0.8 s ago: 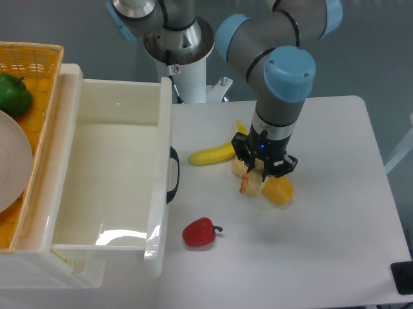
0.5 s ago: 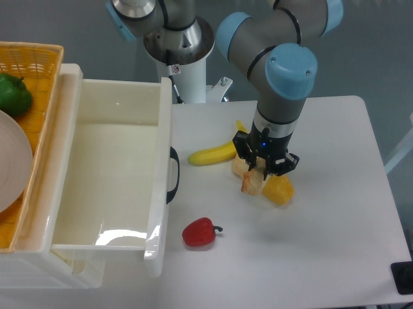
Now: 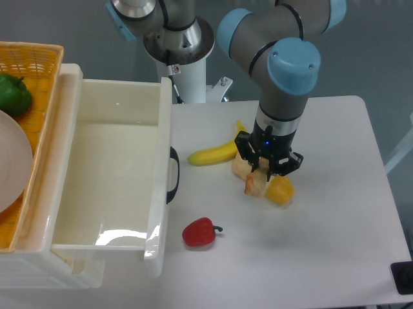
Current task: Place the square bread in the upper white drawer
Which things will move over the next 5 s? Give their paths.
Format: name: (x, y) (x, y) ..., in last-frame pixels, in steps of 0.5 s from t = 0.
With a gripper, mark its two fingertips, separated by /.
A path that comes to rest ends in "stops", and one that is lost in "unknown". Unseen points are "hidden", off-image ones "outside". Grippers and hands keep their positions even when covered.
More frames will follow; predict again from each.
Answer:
golden square bread: (257, 180) (250, 173) (233, 160) (200, 153) (162, 154) (137, 157) (123, 160) (119, 164) (109, 180) (99, 192) (99, 192)
gripper: (271, 179)/(256, 172) (264, 173)/(248, 167) (245, 159)/(226, 155) (210, 147)/(190, 143) (169, 150)/(149, 147) (146, 154)/(126, 150) (134, 158)/(112, 153) (130, 160)/(108, 155) (134, 161)/(105, 154) (135, 160)/(104, 152) (172, 154)/(132, 146)

